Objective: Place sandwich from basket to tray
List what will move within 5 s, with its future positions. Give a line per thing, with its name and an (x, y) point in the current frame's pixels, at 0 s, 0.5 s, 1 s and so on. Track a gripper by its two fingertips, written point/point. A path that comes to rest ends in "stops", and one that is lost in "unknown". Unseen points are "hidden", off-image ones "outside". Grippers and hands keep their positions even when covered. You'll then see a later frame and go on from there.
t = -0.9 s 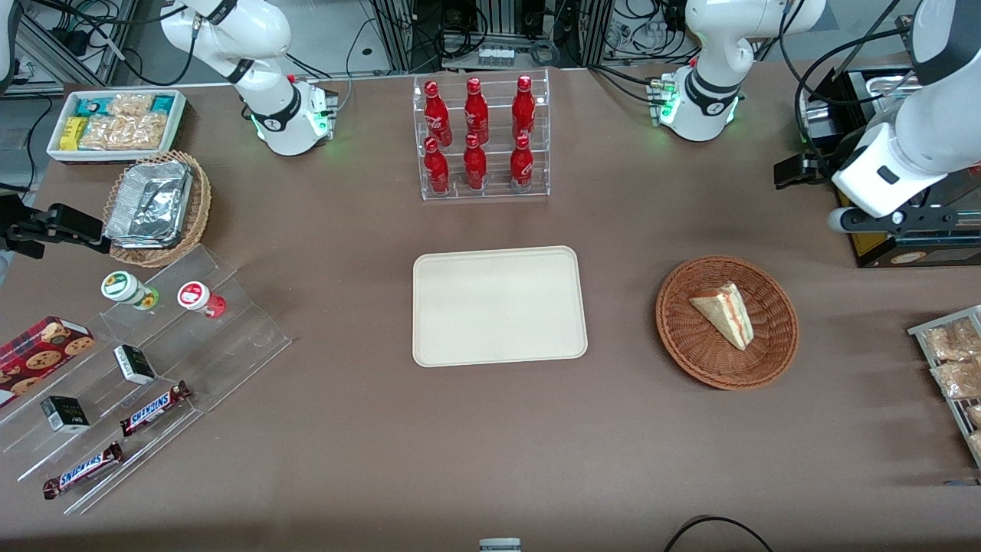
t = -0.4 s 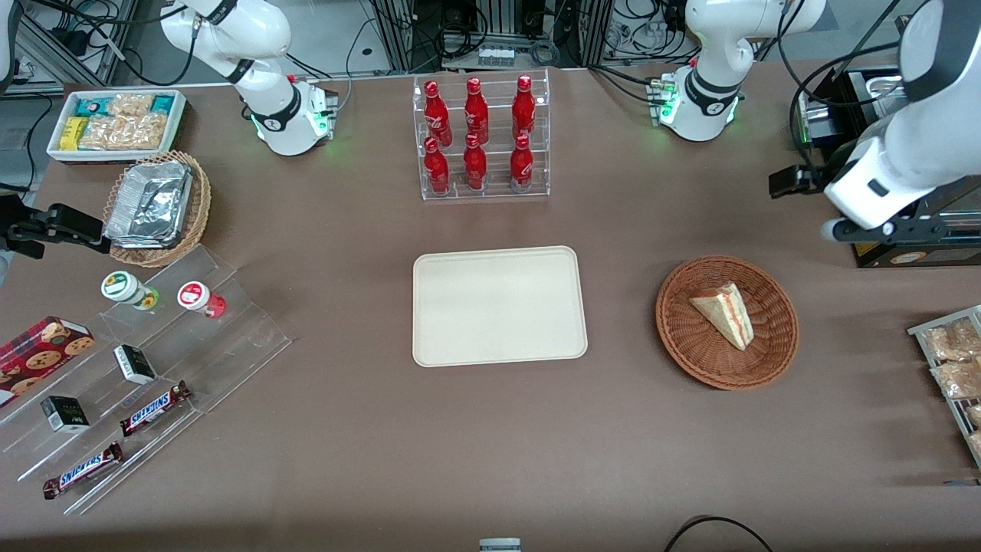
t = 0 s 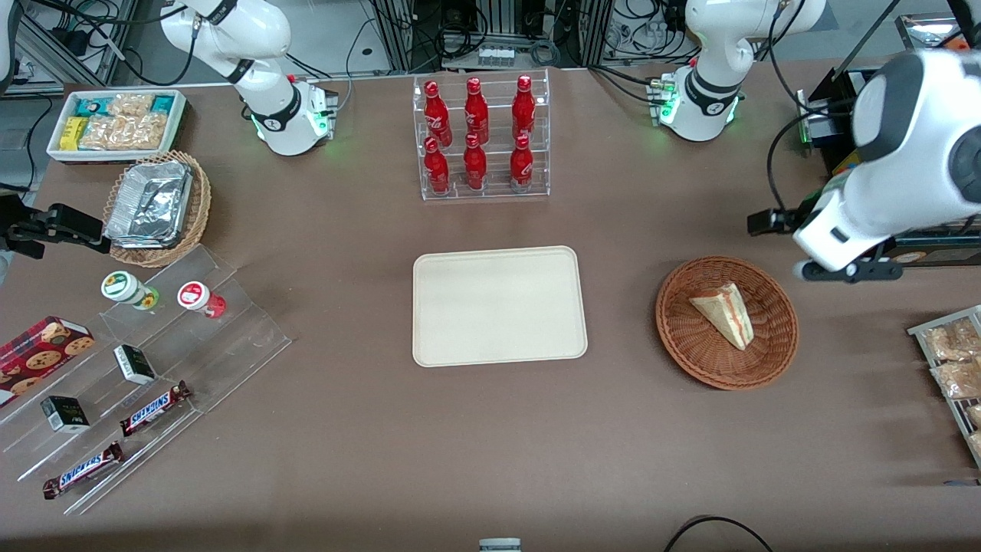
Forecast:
triangular sandwich: (723, 314) (723, 314) (723, 314) (723, 314) (723, 314) (723, 314) (710, 308) (641, 302) (572, 296) (521, 295) (500, 301)
gripper: (755, 230)/(809, 229) (733, 279)/(781, 270) (721, 301)/(760, 280) (715, 307)/(749, 282) (708, 310)/(740, 286) (711, 308)/(732, 293) (716, 296)/(725, 290) (658, 280)/(664, 277) (569, 268)/(576, 267) (513, 273)/(520, 272) (495, 282)/(502, 281)

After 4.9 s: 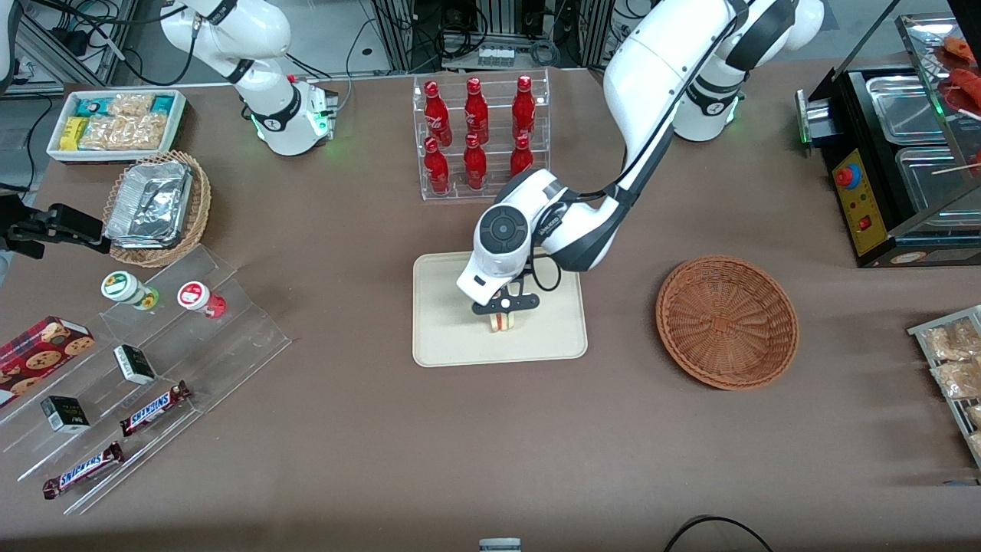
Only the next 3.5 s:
gripper: (495, 281)/(502, 280) (495, 287)/(502, 286) (496, 290)/(506, 288) (479, 292)/(516, 285) (480, 277)/(525, 270) (540, 293)/(588, 286) (625, 289)/(676, 289) (699, 271)/(753, 271)

